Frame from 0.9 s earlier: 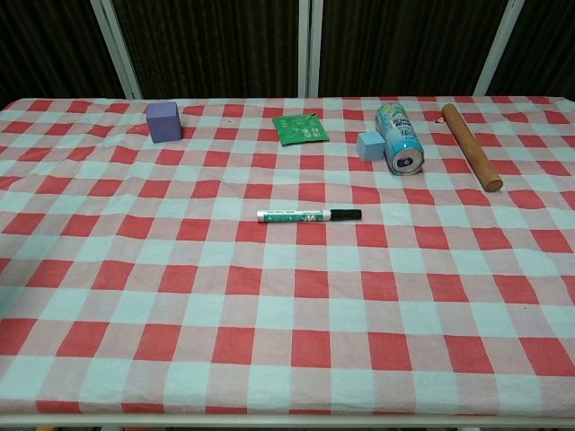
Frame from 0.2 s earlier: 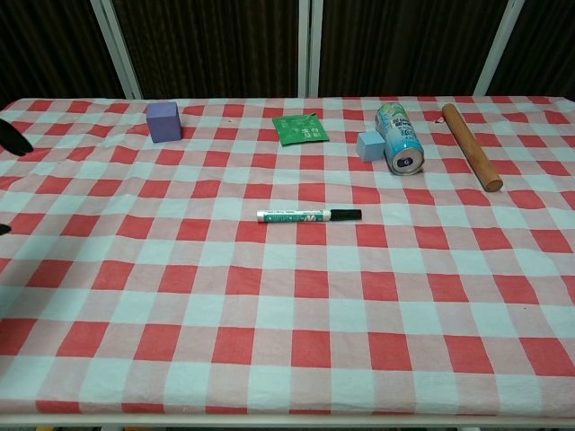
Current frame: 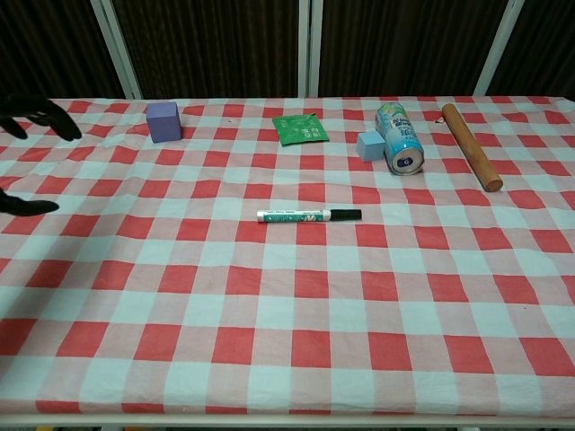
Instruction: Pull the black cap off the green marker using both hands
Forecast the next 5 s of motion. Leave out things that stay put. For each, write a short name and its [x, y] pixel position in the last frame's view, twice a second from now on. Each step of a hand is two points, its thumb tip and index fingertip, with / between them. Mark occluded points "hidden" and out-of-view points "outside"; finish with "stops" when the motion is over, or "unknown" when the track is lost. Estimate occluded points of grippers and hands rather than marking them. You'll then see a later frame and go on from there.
green and white marker: [302, 215] [302, 215] [302, 215] [302, 215] [302, 215] [302, 215] [303, 214] [309, 193] [331, 168] [340, 152] [338, 149]
black marker cap: [346, 215] [346, 215] [346, 215] [346, 215] [346, 215] [346, 214] [347, 213] [353, 188] [380, 161] [391, 144] [390, 141]
left robot hand: [58, 207]/[80, 137] [197, 180]/[211, 136] [266, 205]/[273, 171] [273, 223]/[281, 194] [273, 226]/[280, 204] [273, 225]/[277, 209] [272, 223]/[276, 208] [282, 204]/[282, 190] [299, 181]/[300, 166] [306, 166]/[307, 149] [305, 163]/[305, 146]
right robot hand: outside outside outside outside outside outside outside outside [501, 169]/[481, 85] [424, 155]/[410, 82] [395, 164]/[377, 124]

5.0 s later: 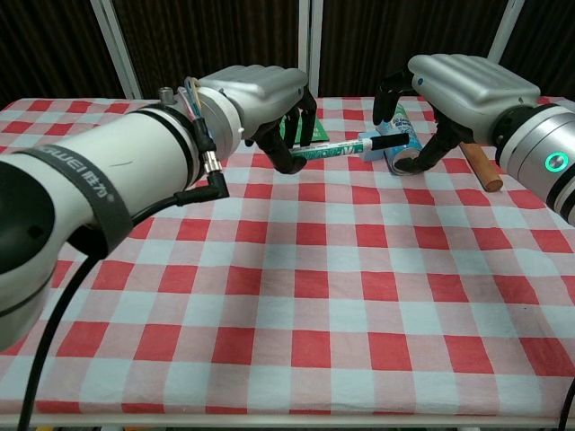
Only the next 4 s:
green and white marker: [338, 149] [343, 152] [344, 153] [343, 154] [325, 155] [270, 168] [269, 186] [271, 200] [271, 233]
black marker cap: [390, 141] [395, 143] [397, 144] [397, 143] [407, 136] [446, 167] [439, 197] [427, 224] [427, 224]
left robot hand: [305, 163]/[305, 146] [309, 165]/[308, 149] [310, 166]/[309, 150] [310, 169]/[309, 153] [292, 169]/[292, 153] [240, 181]/[241, 167] [240, 199]/[242, 185] [240, 209]/[245, 191] [234, 225]/[246, 194]
right robot hand: [395, 164]/[377, 124] [393, 159]/[381, 130] [391, 159]/[385, 136] [392, 154]/[397, 143] [402, 148]/[420, 139] [441, 179]/[461, 171] [439, 205]/[450, 188] [458, 220]/[437, 155] [490, 201]/[473, 124]

